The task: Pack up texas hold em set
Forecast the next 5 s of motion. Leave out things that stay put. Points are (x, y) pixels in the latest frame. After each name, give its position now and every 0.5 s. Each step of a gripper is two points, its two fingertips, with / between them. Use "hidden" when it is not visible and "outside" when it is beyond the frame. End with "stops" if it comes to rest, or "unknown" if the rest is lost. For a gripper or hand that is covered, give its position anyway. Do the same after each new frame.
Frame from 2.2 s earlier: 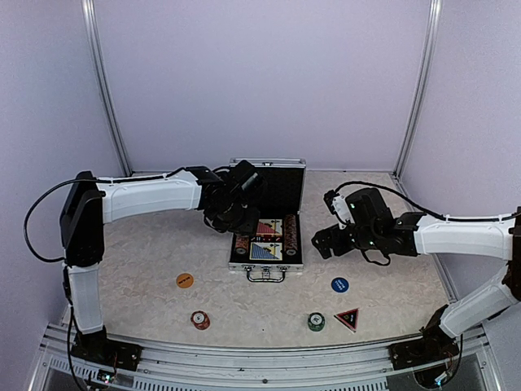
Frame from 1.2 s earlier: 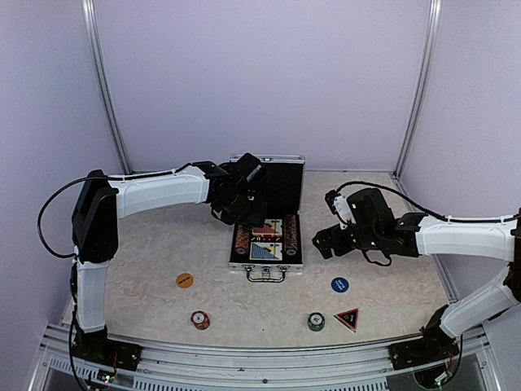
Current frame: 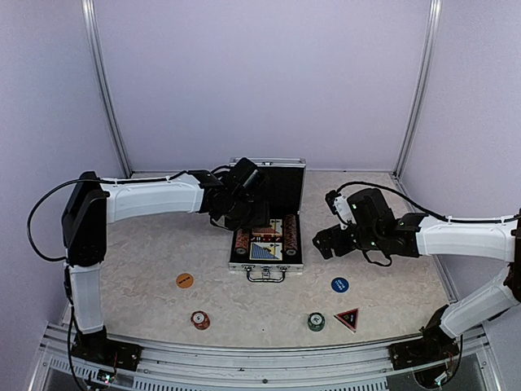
robot's left gripper: (248, 223)/(268, 221) (251, 229)/(270, 223) (250, 225)/(268, 216) (250, 229)/(267, 217) (251, 232)/(267, 221) (253, 232)/(268, 220) (252, 230)/(270, 216) (253, 231)/(272, 215) (248, 233)/(268, 217) (238, 237)/(260, 219) (222, 238)/(247, 217)
robot's right gripper: (314, 241)/(341, 230) (315, 241)/(343, 230) (317, 242)/(344, 231) (317, 243)/(345, 232) (318, 244)/(345, 233) (318, 244)/(345, 232) (318, 245)/(346, 233) (317, 246)/(344, 234) (310, 240)/(335, 229) (295, 236)/(313, 227) (281, 227)/(297, 218)

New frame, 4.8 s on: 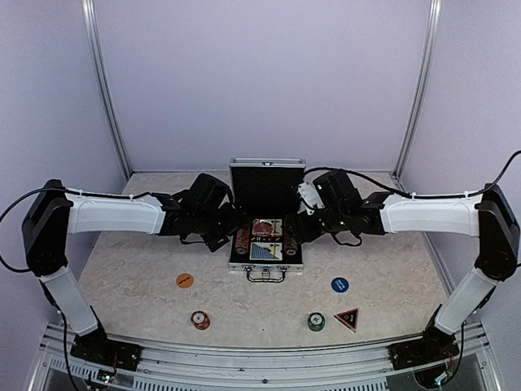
robot's left gripper: (228, 239)/(252, 218) (197, 230)/(222, 209) (165, 228)/(191, 209) (157, 224)/(186, 214) (163, 222)/(193, 218) stops
robot's right gripper: (285, 230)/(303, 220) (273, 232)/(288, 222) (264, 232)/(278, 221) (260, 238)/(273, 228) (260, 238)/(271, 229) (259, 235)/(270, 226) (259, 232)/(270, 224) (260, 231)/(271, 222) (260, 232)/(273, 222) (261, 233)/(275, 222) (262, 237)/(280, 222)

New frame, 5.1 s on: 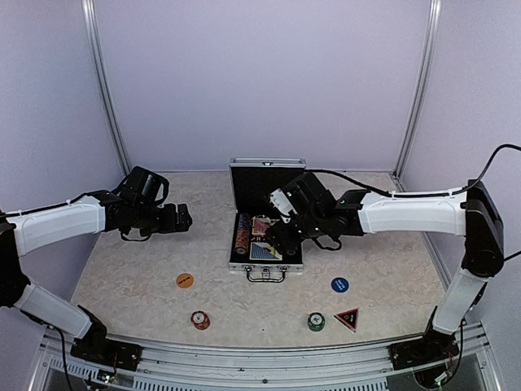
red and black triangular all-in marker: (348, 319) (348, 319) (348, 319) (348, 319) (348, 319) (348, 319) (346, 317) (344, 315) (338, 303) stops
robot's right gripper: (267, 239)/(288, 223) (300, 255)/(331, 241) (326, 281)/(358, 273) (327, 303)/(359, 293) (331, 313)/(364, 302) (339, 325)/(369, 314) (342, 332)/(360, 327) (335, 327)/(344, 325) (331, 320)/(345, 316) (329, 322)/(360, 306) (333, 315)/(363, 297)

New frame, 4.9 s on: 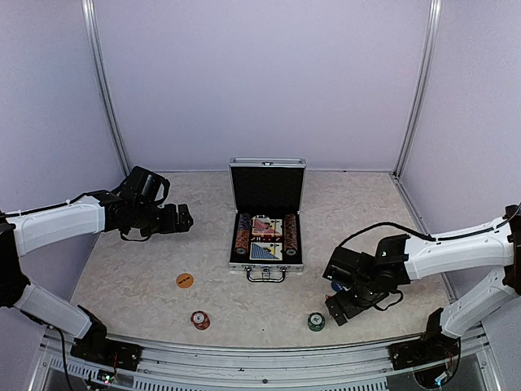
blue small blind button: (339, 284) (339, 284) (339, 284) (339, 284) (339, 284) (339, 284) hidden (304, 173) stops
red and black triangular all-in marker: (338, 303) (338, 303) (338, 303) (338, 303) (338, 303) (337, 302) (336, 299) hidden hidden (343, 261) (343, 261)
robot's right gripper: (333, 315)/(364, 297) (329, 317)/(358, 299) (327, 316)/(354, 300) (325, 316)/(350, 302) (326, 316)/(351, 302) (327, 317)/(352, 303) (331, 315)/(350, 305) (330, 316)/(352, 304) (323, 262)/(356, 255) (335, 207)/(366, 210) (315, 164)/(338, 166)

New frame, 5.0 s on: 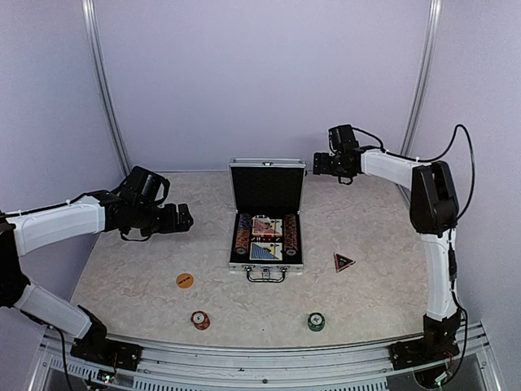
robot's left gripper: (163, 226)/(192, 221) (160, 225)/(189, 221) (158, 227)/(188, 223) (156, 220)/(187, 217) (156, 224)/(186, 222) (155, 224)/(185, 223) (154, 224)/(185, 222) (154, 224)/(185, 222) (156, 225)/(187, 223) (171, 233)/(203, 234) (174, 237)/(207, 240)
robot's right gripper: (316, 166)/(339, 169) (310, 171)/(331, 169) (306, 163)/(327, 153) (306, 176)/(320, 157) (305, 179)/(313, 157) (316, 182)/(317, 160) (313, 170)/(317, 150) (306, 167)/(313, 145) (327, 170)/(340, 148) (332, 187)/(356, 173) (325, 214)/(350, 208)

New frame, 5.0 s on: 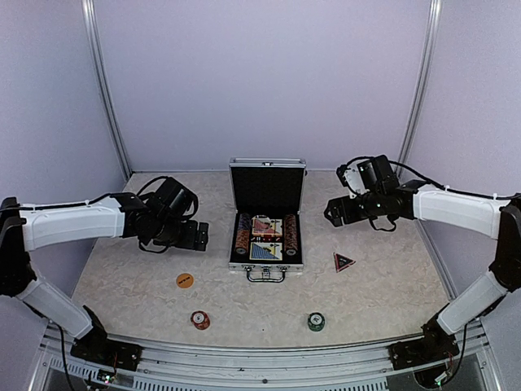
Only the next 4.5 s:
orange big blind button: (185, 280) (185, 280) (185, 280) (185, 280) (185, 280) (185, 280) hidden (147, 271) (137, 272) (132, 274)
robot's left gripper: (174, 237)/(207, 240) (166, 267)/(198, 270) (165, 278)/(196, 281) (171, 281)/(196, 283) (176, 282)/(194, 283) (178, 282)/(194, 283) (179, 281)/(194, 283) (182, 277)/(196, 279) (176, 270)/(196, 273) (136, 256)/(167, 251)
robot's right gripper: (325, 214)/(350, 208) (306, 223)/(330, 211) (309, 228)/(335, 217) (303, 232)/(327, 221) (288, 235)/(311, 224) (281, 239)/(303, 228) (276, 242)/(298, 231) (261, 238)/(282, 230) (255, 236)/(275, 230) (254, 236)/(274, 228)

